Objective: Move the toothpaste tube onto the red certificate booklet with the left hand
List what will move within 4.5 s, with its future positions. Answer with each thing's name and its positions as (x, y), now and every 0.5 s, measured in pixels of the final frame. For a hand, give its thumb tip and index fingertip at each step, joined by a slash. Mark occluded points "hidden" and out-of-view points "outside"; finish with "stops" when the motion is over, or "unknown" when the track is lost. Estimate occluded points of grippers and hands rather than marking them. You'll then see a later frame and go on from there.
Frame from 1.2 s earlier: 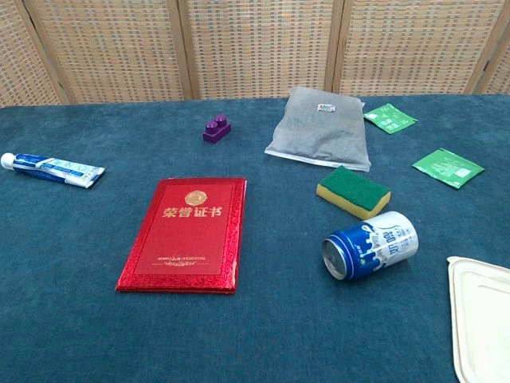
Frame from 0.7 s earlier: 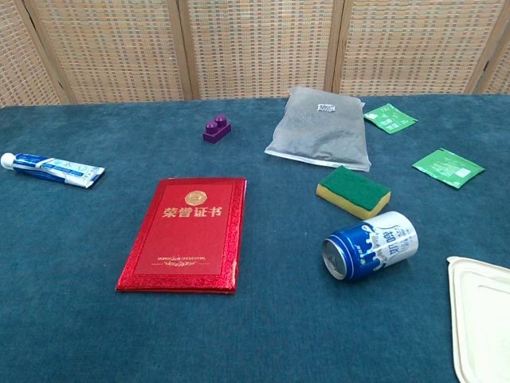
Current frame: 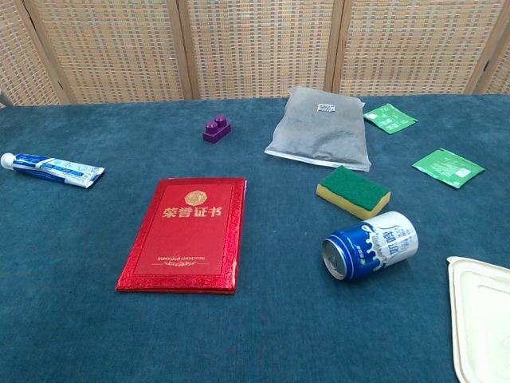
blue and white toothpaste tube: (54, 169) (53, 169) (60, 161) (115, 153) (216, 176) (245, 200) (249, 220) (256, 237) (266, 233) (269, 231)
left robot hand: (0, 148)/(11, 105) (30, 170)/(47, 140) (59, 166)/(66, 147) (113, 157)/(120, 139) (205, 178)/(218, 157) (227, 198)/(246, 182) (229, 212)/(248, 201) (238, 222)/(257, 217) (247, 210)/(329, 203) (207, 134)/(292, 80)

